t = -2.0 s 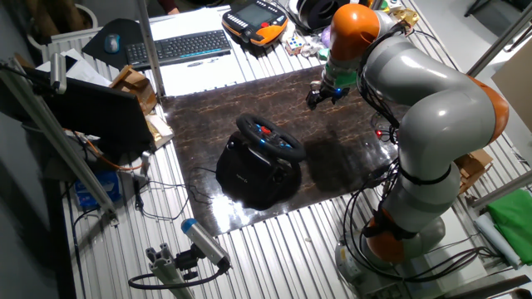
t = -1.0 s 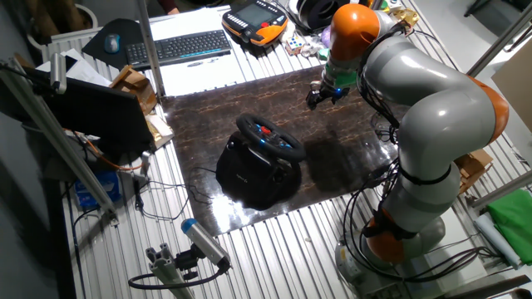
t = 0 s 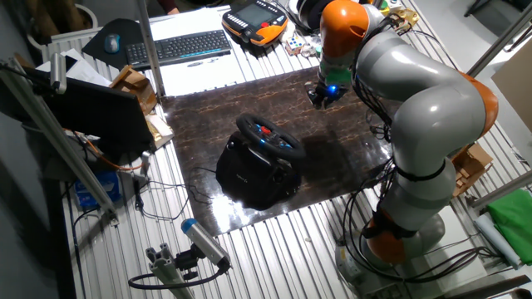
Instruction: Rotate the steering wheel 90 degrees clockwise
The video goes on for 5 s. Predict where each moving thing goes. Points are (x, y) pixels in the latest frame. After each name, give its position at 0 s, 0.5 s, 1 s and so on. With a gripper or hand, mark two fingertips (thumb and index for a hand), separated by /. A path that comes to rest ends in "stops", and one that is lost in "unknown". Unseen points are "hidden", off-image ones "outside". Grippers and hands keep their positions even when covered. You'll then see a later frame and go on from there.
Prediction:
human hand: (170, 14)/(177, 13) (170, 14)/(177, 13) (170, 14)/(177, 13) (170, 14)/(177, 13) (170, 14)/(177, 13) (169, 14)/(176, 13) (179, 12)/(177, 14) (184, 11)/(178, 14) (186, 10)/(179, 13) outside outside
gripper: (316, 108)/(323, 107) (319, 107)/(319, 107) (314, 107)/(314, 107) (308, 106)/(308, 106) (303, 106)/(303, 106) (298, 108)/(298, 108) (295, 111)/(295, 111) (292, 113)/(292, 113) stops

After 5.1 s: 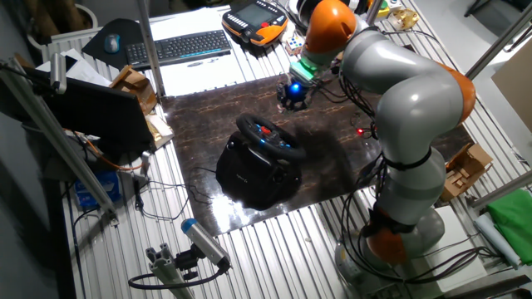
gripper: (281, 112)/(281, 112) (269, 113)/(269, 113) (262, 115)/(262, 115) (256, 115)/(256, 115) (255, 115)/(256, 115) (256, 115)/(256, 115) (255, 115)/(256, 115) (250, 115)/(250, 115) (246, 111)/(253, 118) (242, 108)/(254, 120) (238, 110)/(249, 121)

